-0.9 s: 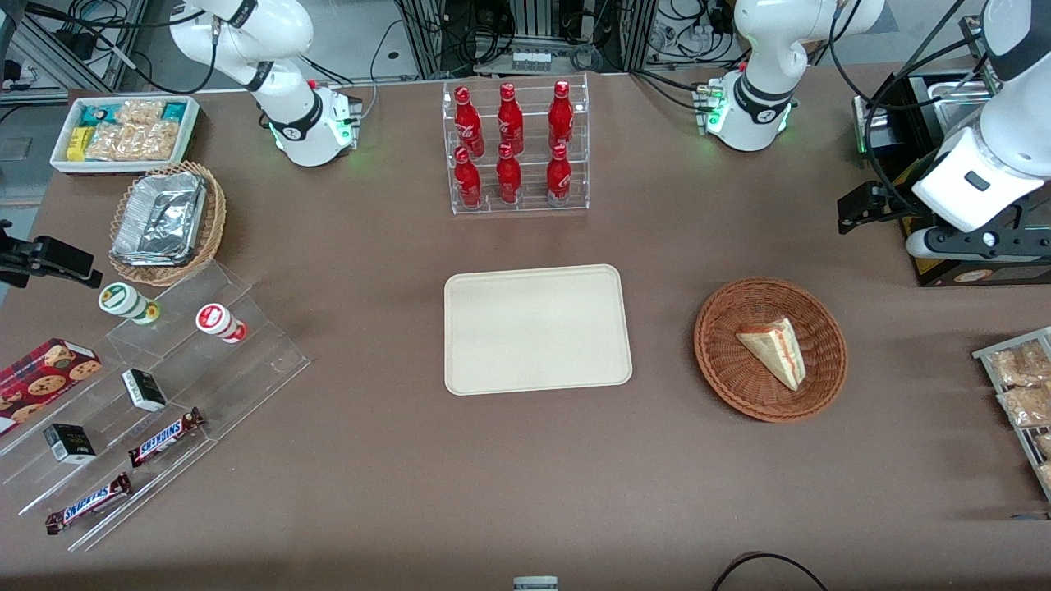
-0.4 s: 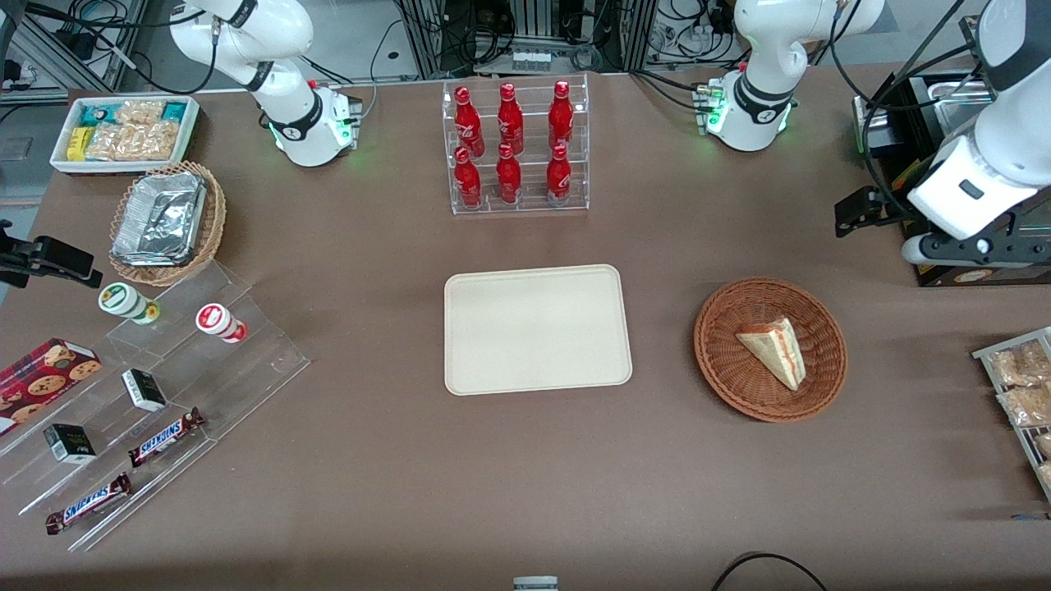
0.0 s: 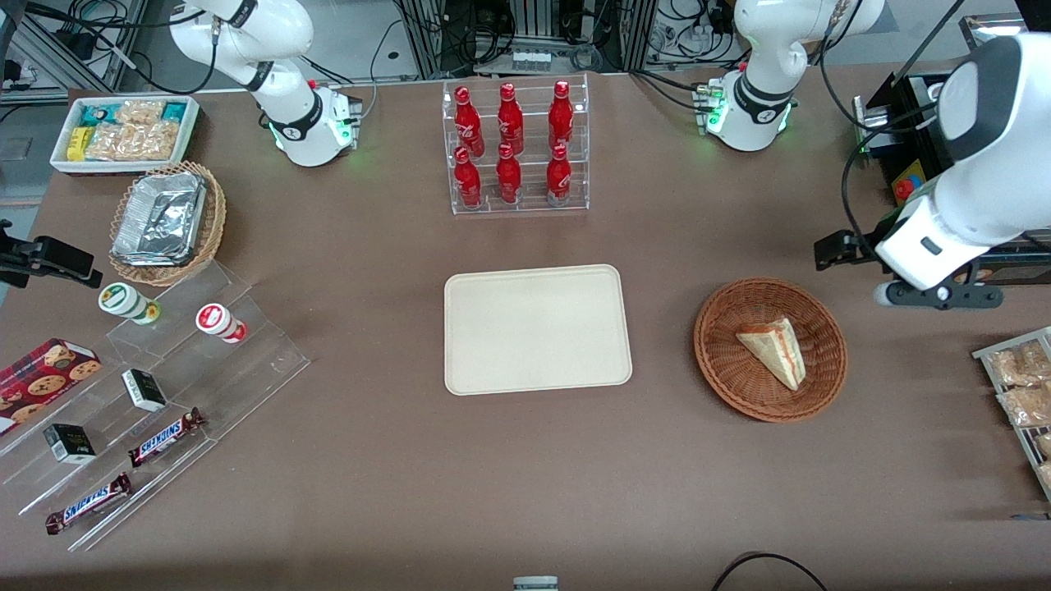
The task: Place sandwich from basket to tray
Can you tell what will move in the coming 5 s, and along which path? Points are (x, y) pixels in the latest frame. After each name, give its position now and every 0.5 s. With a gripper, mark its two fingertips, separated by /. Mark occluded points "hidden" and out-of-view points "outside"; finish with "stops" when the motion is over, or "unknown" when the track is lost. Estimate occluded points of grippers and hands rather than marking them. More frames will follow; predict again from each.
triangular sandwich: (777, 350) (777, 350) (777, 350) (777, 350) (777, 350) (777, 350) (777, 348) (780, 341) (736, 337) (648, 340) (570, 340)
gripper: (821, 264)/(881, 266) (790, 300)/(844, 302) (777, 318)/(825, 316) (783, 345)/(816, 315) (775, 353)/(799, 318) (765, 355)/(789, 322) (763, 354)/(780, 329) (771, 335)/(780, 326) (741, 325)/(749, 320) (644, 324)/(653, 322) (565, 322)/(574, 320)

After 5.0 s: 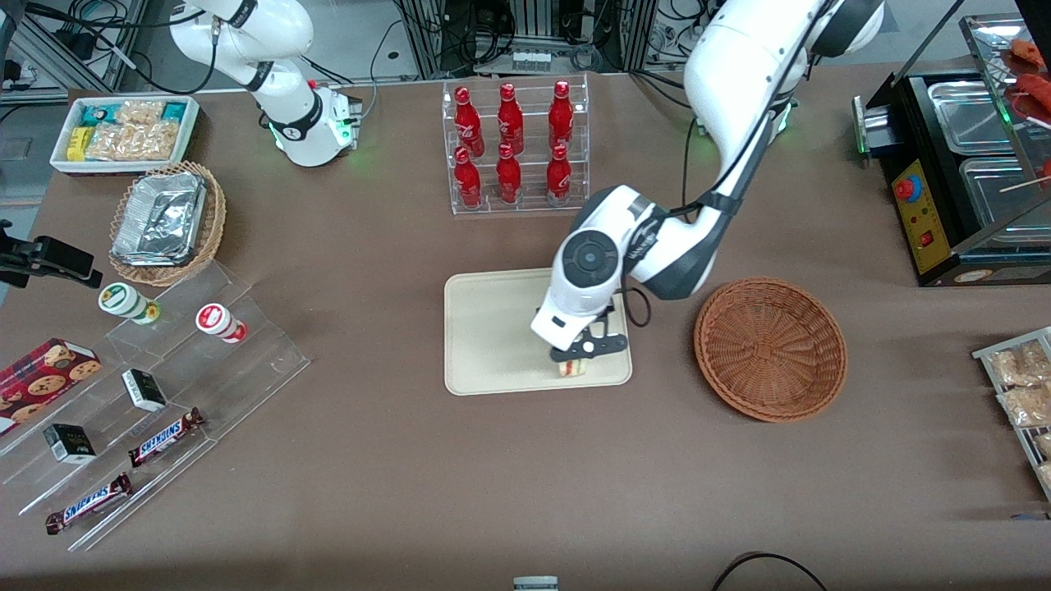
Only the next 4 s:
triangular sandwich: (571, 340) (539, 335) stops
gripper: (567, 322)/(576, 320) (533, 318)/(542, 316) (535, 319)/(543, 317) (529, 311)/(537, 309) (516, 322)/(546, 313) (523, 317)/(571, 306) (613, 333)/(666, 321) (712, 326)/(770, 322) (799, 274)/(861, 278)

